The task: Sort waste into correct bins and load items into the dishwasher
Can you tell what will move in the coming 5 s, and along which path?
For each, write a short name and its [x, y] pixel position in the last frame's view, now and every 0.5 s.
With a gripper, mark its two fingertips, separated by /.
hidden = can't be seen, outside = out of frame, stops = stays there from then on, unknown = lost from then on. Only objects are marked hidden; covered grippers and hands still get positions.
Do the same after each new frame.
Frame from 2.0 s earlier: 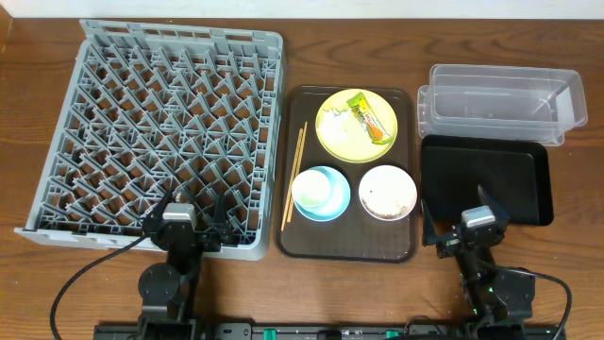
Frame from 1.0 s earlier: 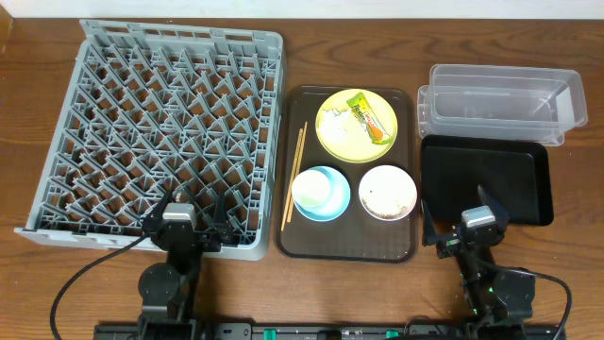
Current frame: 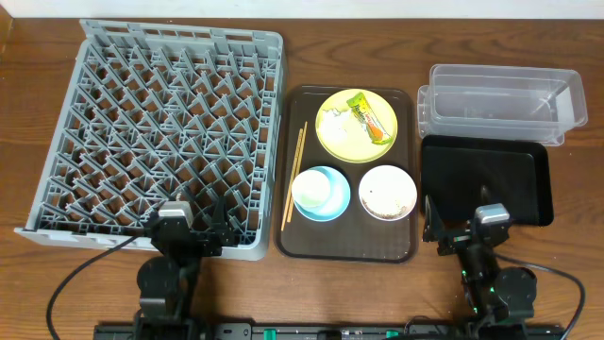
crumpled white tissue: [333, 123] [333, 123] [333, 123] [333, 123] [333, 123] [341, 112] [360, 85] [443, 95] [458, 105] hidden [447, 105]
robot's right gripper: [430, 195]/[481, 188] [432, 161]/[484, 157] [415, 124]/[463, 116] [354, 105]/[396, 87] [329, 103]/[360, 92] [321, 133]/[342, 127] [340, 123]/[340, 123] [460, 80]/[460, 80] [444, 76]/[476, 81] [347, 119]/[384, 105] [355, 136]/[380, 127]

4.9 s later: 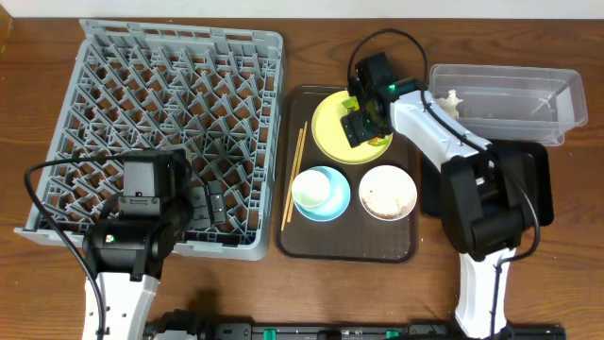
green and orange snack wrapper: [364, 120] [368, 111] [466, 94] [471, 107] [468, 113] stops
pale pink bowl: [388, 193] [388, 193] [388, 193] [388, 193] [388, 193] [388, 193] [388, 193] [389, 194] [390, 197] [401, 194] [421, 179]
rice food scraps: [388, 195] [388, 195] [388, 195] [388, 195] [388, 195] [388, 195] [388, 195] hidden hidden [401, 197] [422, 183]
robot's right gripper: [352, 135]/[384, 124] [373, 119]/[373, 119] [474, 81]/[474, 81] [472, 80]/[490, 109] [404, 102]/[447, 105] [352, 200]/[383, 187] [354, 213]/[375, 204] [362, 216]/[371, 212] [364, 215]/[369, 213] [370, 213]/[370, 213] [368, 197]/[368, 197]

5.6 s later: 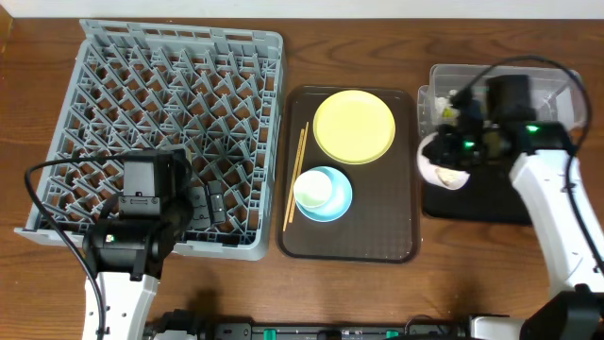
pale pink bowl: [444, 161] [460, 164] [475, 167] [491, 170] [499, 166] [508, 162] [477, 151] [404, 121] [356, 104] [365, 116] [361, 127]
rice food scraps: [446, 166] [463, 177] [480, 187] [497, 197] [493, 196] [489, 194] stops
robot's right gripper: [424, 152]/[424, 152] [456, 165]/[456, 165] [487, 152]/[487, 152] [498, 153]/[498, 153] [498, 142]/[498, 142] [526, 146]/[526, 146] [495, 140]/[495, 140] [409, 120]/[409, 120] [341, 118]/[341, 118] [349, 136]/[349, 136] [335, 152]/[347, 145]

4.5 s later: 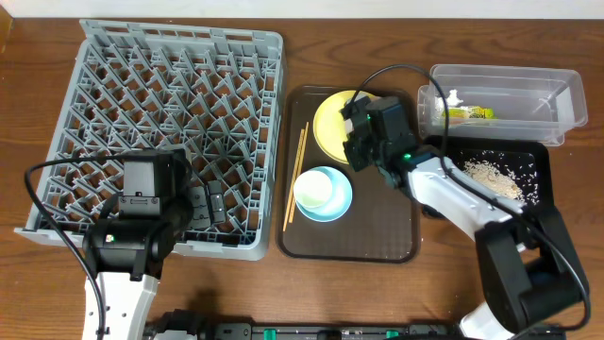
pale pink bowl: [365, 116] [361, 127] stops
white cup: [313, 190] [313, 190] [313, 190] [326, 189] [333, 139] [312, 136] [309, 135] [311, 137] [313, 138] [282, 149] [229, 166]
robot's left gripper: [170, 200]/[219, 195] [170, 200]/[219, 195] [170, 200]/[219, 195] [170, 200]/[219, 195] [210, 167]/[251, 162] [283, 130]/[297, 131] [293, 141]/[298, 138] [315, 134]/[318, 135] [316, 134]/[319, 138] [289, 132]/[304, 135] [192, 163]/[221, 156]
robot's right gripper: [349, 136]/[349, 136] [335, 152]/[347, 145] [325, 174]/[340, 167] [332, 186]/[332, 186] [346, 133]/[346, 133] [320, 129]/[320, 129] [314, 125]/[314, 125] [314, 128]/[314, 128] [313, 132]/[315, 131] [347, 136]/[351, 135] [388, 157]/[397, 157]

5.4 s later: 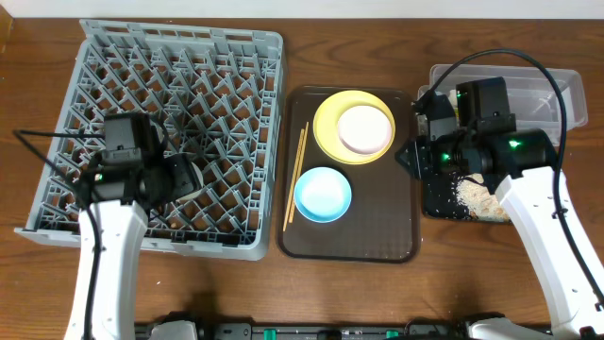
light blue bowl: [323, 195] [323, 195] [323, 195] [323, 195] [323, 195] [322, 181] hidden [230, 112] [215, 109] [208, 111] [202, 115]
robot's left gripper: [161, 187]/[191, 176] [167, 196]/[197, 185] [163, 194]/[202, 179] [251, 162]/[290, 167] [330, 196]/[353, 209] [344, 209]/[345, 210] [317, 143]/[318, 144] [238, 106]/[238, 106] [211, 97]/[211, 97] [209, 98]/[209, 98] [194, 103]/[194, 102]
robot's right gripper: [398, 156]/[412, 153] [400, 156]/[414, 153] [395, 157]/[420, 151] [430, 147]/[478, 148] [456, 148]/[499, 158] stops

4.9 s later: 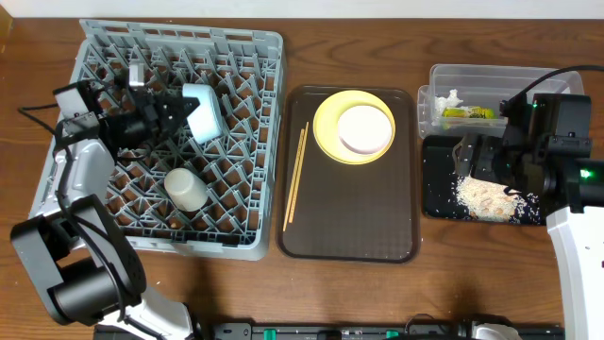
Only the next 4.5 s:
pale pink bowl: [364, 129] [364, 129] [364, 129] [364, 129] [364, 129] [364, 129] [361, 129] [340, 104] [287, 75] [243, 60]
light blue bowl: [203, 113] [200, 123] [198, 129] hidden [198, 129] stops
robot's left gripper: [197, 102]/[198, 102] [176, 119]/[178, 109] [147, 118]/[161, 103] [258, 99]/[289, 102] [346, 123]/[371, 143] [365, 146]/[381, 164] [367, 151]/[370, 155] [367, 134]/[368, 135] [293, 67]/[294, 67] [246, 54]/[247, 54]

